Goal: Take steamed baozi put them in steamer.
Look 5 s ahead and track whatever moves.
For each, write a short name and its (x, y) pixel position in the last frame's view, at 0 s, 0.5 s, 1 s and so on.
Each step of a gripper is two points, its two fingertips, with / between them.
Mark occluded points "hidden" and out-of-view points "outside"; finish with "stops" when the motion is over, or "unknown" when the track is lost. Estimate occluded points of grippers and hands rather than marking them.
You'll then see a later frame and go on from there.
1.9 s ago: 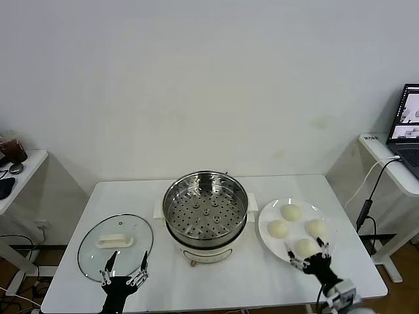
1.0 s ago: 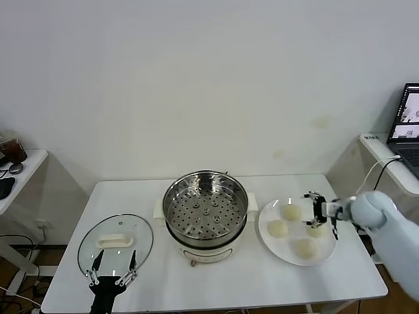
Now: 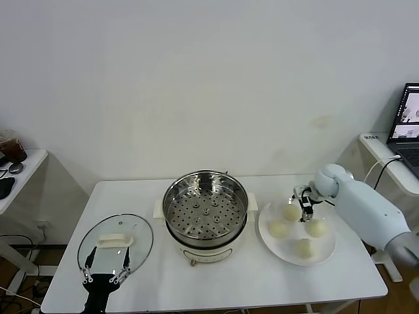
white steamed bun: (291, 212) (291, 211) (289, 206) (281, 184) (239, 171) (207, 186) (201, 192) stops
robot's left gripper: (96, 247)/(127, 248) (93, 247)/(125, 248) (93, 247)/(125, 248) (91, 242)/(124, 243) (85, 239)/(119, 240) (77, 239)/(111, 240) (75, 240)/(110, 241) (76, 240)/(110, 240) (75, 236)/(109, 237) (70, 236)/(105, 235) (68, 240)/(103, 239)
robot's right gripper: (291, 202)/(298, 221) (290, 205)/(294, 220) (290, 205)/(292, 215) (278, 178)/(282, 189) (229, 163)/(237, 173) (196, 187)/(208, 193) (197, 192)/(208, 194) (193, 191)/(213, 194) (209, 174)/(231, 186) (280, 184)/(292, 206) (292, 213)/(301, 236)

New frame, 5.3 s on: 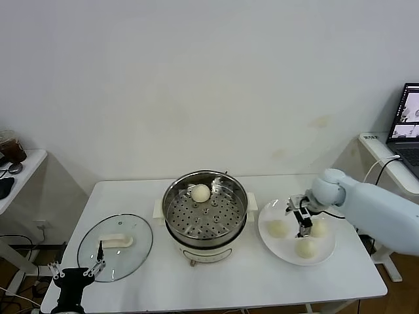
white steamed bun: (278, 228) (278, 228) (278, 227) (267, 222) (240, 211) (212, 201) (192, 202) (182, 208) stops
robot's left gripper: (65, 242)/(100, 241) (63, 242)/(98, 241) (62, 242)/(98, 240) (64, 239)/(99, 238) (72, 232)/(106, 232) stops
robot's right gripper: (284, 215)/(293, 237) (276, 217)/(283, 237) (276, 221)/(281, 234) (285, 211)/(289, 222) (262, 169)/(266, 181) (210, 182)/(212, 195) (189, 197)/(191, 210) (182, 201)/(183, 216) (196, 184)/(202, 207) (266, 188)/(279, 211) (305, 218)/(317, 242)

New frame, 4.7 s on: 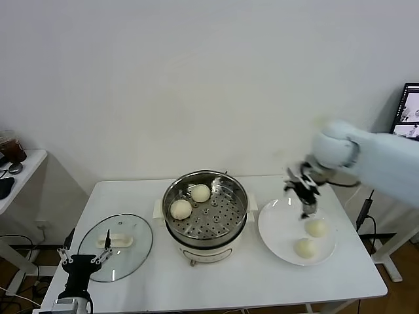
white steamed bun: (306, 248) (306, 248) (306, 248) (305, 245) (301, 230) (297, 214) (263, 192) (213, 198) (207, 215) (205, 224) (205, 225)
robot's left gripper: (74, 229)/(108, 230) (70, 231)/(105, 232) (68, 232)/(103, 233) (68, 232)/(103, 233) (66, 232)/(101, 233) (66, 229)/(101, 230) (69, 227)/(104, 228) (61, 227)/(97, 228) stops
robot's right gripper: (290, 200)/(303, 224) (310, 228)/(322, 252) (309, 235)/(318, 259) (303, 236)/(311, 258) (300, 239)/(305, 254) (300, 220)/(303, 231) (259, 174)/(264, 186) (205, 197)/(217, 206) (195, 219)/(210, 222) (197, 227)/(216, 227) (200, 202)/(226, 207)

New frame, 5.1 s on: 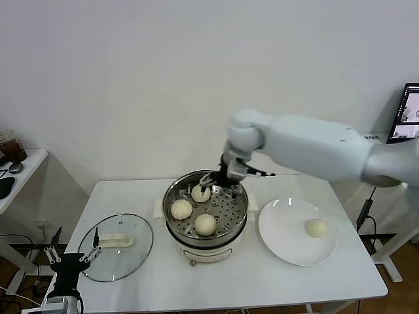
white steamed bun: (317, 228) (317, 228) (317, 228) (317, 228) (317, 227) (309, 217) (289, 194) (263, 177) (224, 192) (220, 203) (221, 204)
robot's left gripper: (60, 228)/(96, 228) (64, 227)/(99, 228) (63, 230)/(98, 231) (58, 233)/(93, 233) (56, 233)/(92, 233) (55, 233)/(91, 233) (58, 227)/(94, 227) (58, 220)/(94, 221) (50, 220)/(87, 219) (47, 221)/(85, 220) (45, 221)/(83, 221)
robot's right gripper: (206, 194)/(232, 202) (275, 178)/(290, 199) (314, 204)/(324, 227) (315, 214)/(323, 236) (313, 219)/(319, 237) (316, 223)/(320, 234) (310, 198)/(313, 206) (254, 172)/(257, 180) (222, 190)/(225, 199) (221, 202)/(223, 211) (220, 190)/(223, 211)

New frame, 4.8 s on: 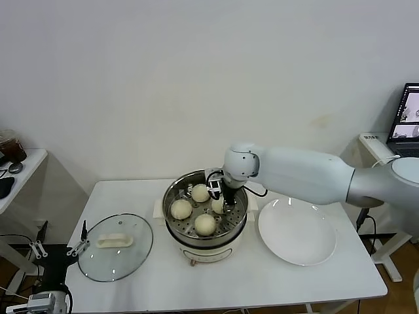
glass lid with white handle: (115, 247) (115, 247) (115, 247) (115, 247) (115, 247) (115, 247) (115, 247) (115, 247) (115, 247) (105, 244) (93, 239)
robot's left gripper: (46, 221)/(83, 221) (46, 222)/(84, 221) (51, 223)/(88, 223) (54, 226)/(91, 226) (59, 230)/(87, 240) (94, 235)/(103, 250) (106, 232)/(108, 247) (112, 222)/(113, 238) (110, 219)/(112, 232) (110, 225)/(111, 228) (98, 221)/(98, 223)
robot's right gripper: (220, 198)/(223, 213) (220, 180)/(221, 204) (225, 158)/(215, 183) (270, 181)/(247, 197) (334, 227)/(305, 232) (345, 237)/(315, 239) (343, 242)/(313, 243) (339, 243)/(310, 244) (338, 244)/(309, 245) (334, 244)/(305, 246) (328, 243)/(299, 247)

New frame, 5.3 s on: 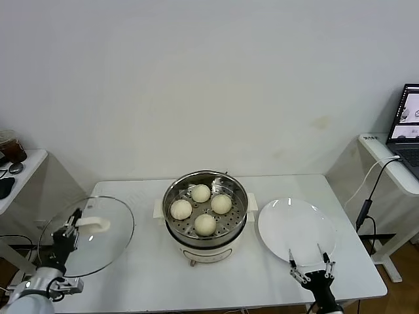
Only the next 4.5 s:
glass lid with white handle: (86, 236) (126, 218) (163, 204) (190, 201) (203, 202) (205, 204) stops
robot's left gripper: (81, 212)/(83, 214) (111, 185)/(112, 187) (156, 175)/(157, 177) (185, 173)/(185, 175) (197, 176)/(198, 178) (202, 178)/(202, 180) (200, 179)/(200, 181) (195, 177)/(199, 188) (163, 192)/(188, 208) (121, 253)/(153, 257)
robot's right gripper: (321, 244)/(293, 248) (311, 244)/(284, 250) (300, 243)/(274, 249) (298, 244)/(272, 250) (296, 245)/(271, 252) (295, 246)/(269, 253) (293, 247)/(268, 254) (294, 248)/(268, 255) (294, 249)/(268, 256) (294, 260)/(268, 268)

